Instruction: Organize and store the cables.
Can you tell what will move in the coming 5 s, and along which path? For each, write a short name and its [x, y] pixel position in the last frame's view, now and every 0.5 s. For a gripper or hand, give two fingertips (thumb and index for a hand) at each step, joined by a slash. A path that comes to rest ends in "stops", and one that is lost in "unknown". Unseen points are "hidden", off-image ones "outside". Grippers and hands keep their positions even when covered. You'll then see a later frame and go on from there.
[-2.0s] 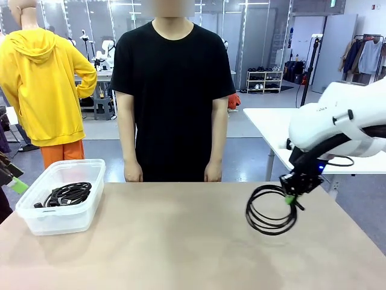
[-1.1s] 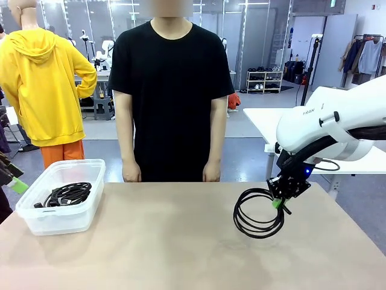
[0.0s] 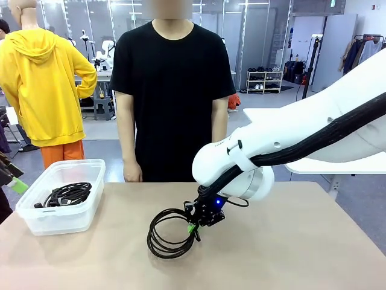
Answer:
coiled black cable: [173, 234] [174, 242] stops
robot's left gripper: [23, 191]/[20, 176] [23, 191]/[20, 176] [31, 191]/[30, 177] [89, 180]/[84, 172] [154, 180]/[138, 178] [189, 199]/[166, 199] [206, 211]/[180, 212] [209, 214]/[182, 216] [205, 221]/[178, 222] [211, 231]/[183, 234] [204, 233]/[187, 235]
robot's right gripper: [193, 233]/[190, 232] [202, 237]/[184, 232] [219, 227]/[195, 220] [275, 208]/[254, 207] [328, 204]/[318, 211] [375, 214]/[382, 231] outside stops

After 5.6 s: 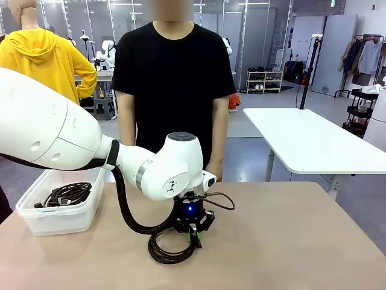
coiled black cable: [173, 243] [171, 239] [155, 206] [151, 203] [123, 180] [64, 167] [19, 159] [27, 167] [36, 175] [55, 189] [60, 194]
hand on the left: [142, 182]/[138, 188] [142, 182]/[138, 188] [141, 182]/[136, 188] [141, 182]/[136, 188] [142, 182]/[137, 188] [144, 181]/[139, 188] [146, 181]/[141, 187] [150, 182]/[146, 188] [155, 182]/[150, 188] [152, 182]/[147, 188] [147, 181]/[143, 187]
hand on the right: [206, 181]/[212, 187] [206, 181]/[212, 187] [205, 181]/[210, 187] [205, 181]/[211, 187] [206, 181]/[211, 187] [208, 182]/[213, 188] [210, 182]/[216, 188] [214, 182]/[220, 188] [219, 181]/[224, 187] [216, 181]/[221, 188] [210, 182]/[216, 188]
robot's left gripper: [199, 237]/[191, 237] [196, 234]/[192, 234] [182, 203]/[178, 202] [182, 204]/[178, 204] [151, 177]/[147, 175] [85, 167]/[81, 164] [49, 161]/[46, 159] [56, 173]/[53, 171] [63, 180]/[59, 179] [84, 185]/[66, 180] [86, 182]/[64, 176]

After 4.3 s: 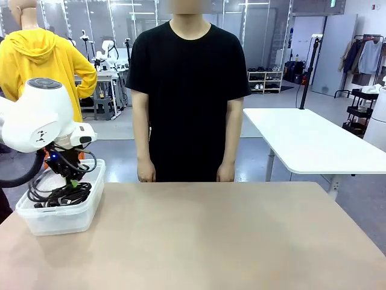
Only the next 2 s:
coiled black cable: [52, 185] [60, 194] stops
hand on the left: [154, 182]/[149, 188] [150, 181]/[145, 187] [144, 181]/[139, 187] [140, 182]/[135, 188] [137, 182]/[132, 188]
hand on the right: [218, 181]/[223, 187] [213, 182]/[218, 188] [207, 182]/[212, 188] [204, 182]/[209, 188] [201, 181]/[206, 187]
robot's left gripper: [76, 185]/[66, 181] [85, 184]/[67, 179] [86, 181]/[62, 174] stops

